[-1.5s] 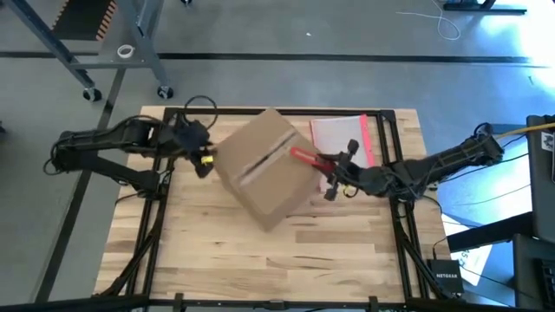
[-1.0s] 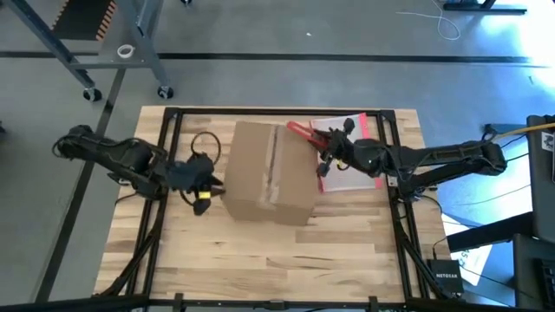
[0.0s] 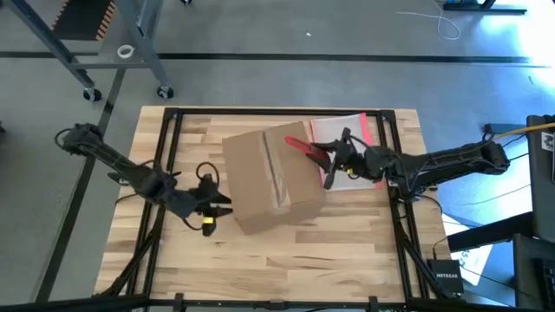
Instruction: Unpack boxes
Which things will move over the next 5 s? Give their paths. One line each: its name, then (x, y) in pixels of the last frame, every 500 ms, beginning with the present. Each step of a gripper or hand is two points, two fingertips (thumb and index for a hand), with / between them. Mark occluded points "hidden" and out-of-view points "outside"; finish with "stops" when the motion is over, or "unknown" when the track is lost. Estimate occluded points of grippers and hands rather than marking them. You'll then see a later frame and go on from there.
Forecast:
red box cutter: (305, 146) (308, 150) (310, 154) (307, 170) (304, 153) (321, 162) (338, 171) (340, 168) (338, 167) stops
robot's left gripper: (236, 202)/(237, 210) (245, 210)/(246, 217) (221, 166)/(225, 174) (217, 139)/(220, 143) (221, 174)/(222, 176) (218, 164)/(218, 164) (251, 179)/(251, 184) (261, 186)/(260, 196) (261, 186)/(260, 196) (262, 199)/(260, 209) (279, 203)/(278, 212)
robot's right gripper: (306, 152)/(310, 144) (306, 129)/(309, 121) (316, 160)/(318, 151) (308, 175)/(311, 167) (305, 158)/(308, 150) (327, 163)/(329, 154) (354, 178)/(356, 171) (347, 172)/(350, 164) (343, 173)/(347, 165) (339, 174)/(342, 166) (340, 174)/(342, 166)

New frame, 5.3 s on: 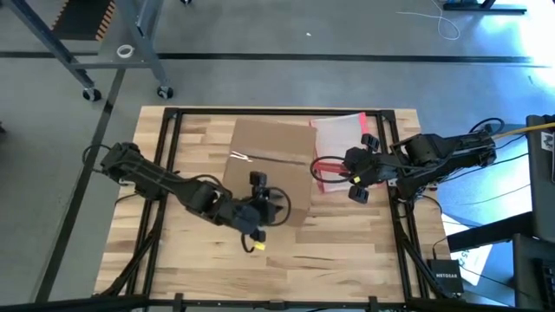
brown cardboard box: (268, 172) (278, 167) (281, 166) (281, 166) (281, 166) (281, 166) (281, 166) (281, 166) (280, 169) (278, 175) (277, 180)
red box cutter: (335, 167) (339, 179) (345, 172) (338, 211) (334, 226) (333, 227) (336, 228) stops
robot's left gripper: (283, 193)/(283, 203) (282, 189)/(283, 199) (276, 188)/(276, 198) (261, 180)/(262, 190) (261, 180)/(262, 190) (261, 180)/(262, 190) (245, 169)/(246, 180) (233, 151)/(236, 161) (240, 160)/(243, 170) (234, 138)/(238, 148) (246, 145)/(249, 154)
robot's right gripper: (340, 176)/(342, 168) (344, 192)/(344, 186) (352, 179)/(353, 176) (345, 226)/(345, 223) (337, 230)/(337, 226) (339, 235)/(340, 226) (335, 222)/(338, 209) (315, 174)/(321, 166) (307, 172)/(308, 169) stops

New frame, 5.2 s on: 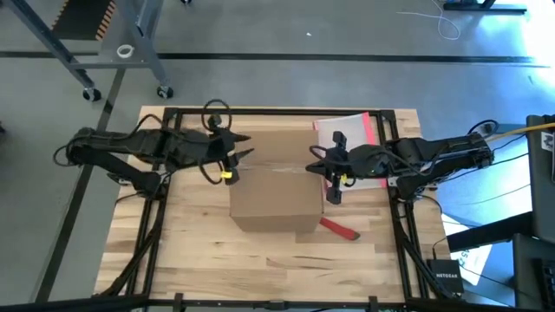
brown cardboard box: (277, 180) (277, 181) (277, 182) (276, 182) (267, 184) (258, 191) (256, 198) (255, 201) (259, 206) (265, 212) (273, 212)
robot's left gripper: (251, 140)/(254, 150) (264, 155)/(266, 165) (271, 153)/(272, 163) (249, 147)/(250, 157) (256, 152)/(257, 161) (258, 159)/(259, 168) (256, 187)/(252, 194) (259, 178)/(257, 186) (253, 197)/(249, 202) (254, 218)/(248, 224) (252, 231)/(245, 236)
robot's right gripper: (306, 168)/(306, 168) (308, 174)/(310, 165) (322, 178)/(323, 166) (322, 177)/(324, 165) (308, 179)/(308, 166) (295, 192)/(293, 179) (293, 184)/(293, 170) (295, 167)/(296, 155) (289, 161)/(290, 149) (284, 161)/(287, 150) (287, 153)/(290, 143)

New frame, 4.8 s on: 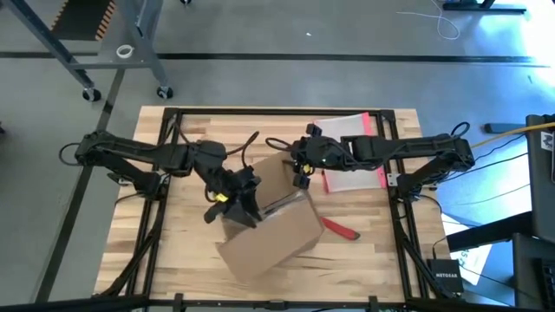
brown cardboard box: (269, 214) (278, 209) (272, 205) (272, 201) (276, 204) (282, 205) (291, 201) (299, 197) stops
red box cutter: (338, 229) (338, 229) (338, 229) (338, 229) (338, 229) (342, 233) (347, 241) (353, 248) stops
robot's left gripper: (256, 229)/(250, 235) (253, 216)/(248, 222) (241, 194)/(239, 202) (249, 186)/(249, 194) (251, 174)/(252, 182) (260, 185)/(258, 193) (244, 226)/(240, 234) (255, 185)/(255, 193) (255, 185)/(255, 194) (263, 180)/(260, 189) (268, 190)/(265, 198)
robot's right gripper: (284, 158)/(287, 147) (286, 155)/(289, 145) (290, 160)/(292, 149) (296, 188)/(293, 178) (305, 230)/(299, 217) (299, 241)/(294, 227) (300, 212)/(300, 199) (297, 211)/(297, 199) (298, 208)/(298, 196) stops

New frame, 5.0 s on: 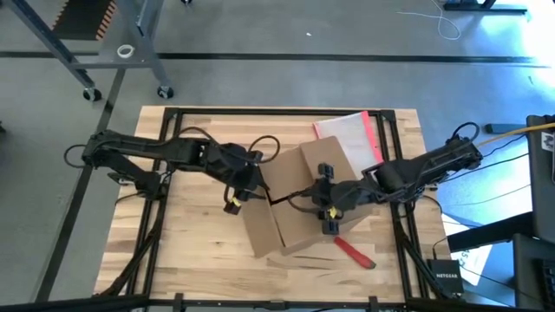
brown cardboard box: (301, 197) (308, 192) (316, 189) (322, 186) (314, 187) (301, 191) (299, 193) (299, 194) (297, 193) (295, 191) (293, 189)
hand on the right: outside outside outside outside outside outside outside outside (29, 42)/(21, 59) (62, 23)/(54, 36) (90, 1)/(83, 4)
robot's left gripper: (268, 190)/(265, 198) (270, 187)/(267, 195) (266, 189)/(263, 197) (286, 173)/(283, 182) (266, 184)/(263, 193) (258, 189)/(256, 198) (260, 186)/(258, 194) (261, 184)/(259, 192) (263, 169)/(263, 178) (246, 155)/(246, 164) (241, 144)/(242, 153)
robot's right gripper: (301, 210)/(301, 197) (329, 184)/(332, 171) (341, 155)/(346, 143) (342, 133)/(349, 122) (342, 134)/(349, 123) (339, 147)/(344, 137) (341, 152)/(345, 142) (313, 174)/(315, 163) (311, 192)/(314, 181) (298, 164)/(304, 153) (272, 135)/(278, 124)

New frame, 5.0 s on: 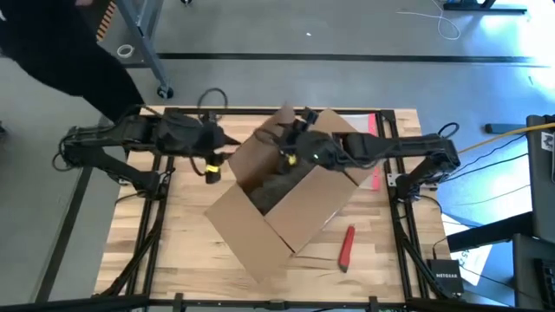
brown cardboard box: (293, 189) (293, 185) (292, 183) (292, 183) (292, 183) (292, 183) (292, 183) (292, 183) (288, 179) (282, 174) (280, 172)
hand on the right: (90, 1)/(83, 4) outside (108, 3)/(102, 8) (111, 7)/(105, 15) (116, 22)/(111, 30) (121, 41)/(117, 49) (121, 63)/(117, 73) (127, 58)/(128, 67) (134, 46)/(138, 54) (131, 58)/(133, 68) (103, 25)/(96, 36)
robot's left gripper: (241, 144)/(242, 153) (243, 128)/(244, 137) (254, 153)/(255, 161) (254, 153)/(255, 161) (254, 152)/(256, 160) (257, 152)/(258, 160) (277, 164)/(277, 172) (296, 178)/(294, 186) (310, 183)/(308, 192) (311, 197)/(308, 205) (308, 199)/(305, 208)
robot's right gripper: (272, 135)/(278, 124) (265, 141)/(269, 130) (273, 146)/(277, 134) (293, 169)/(295, 158) (295, 169)/(297, 159) (298, 162)/(302, 151) (328, 173)/(333, 161) (353, 216)/(358, 204) (332, 216)/(337, 206) (316, 213)/(319, 203) (349, 229)/(347, 216)

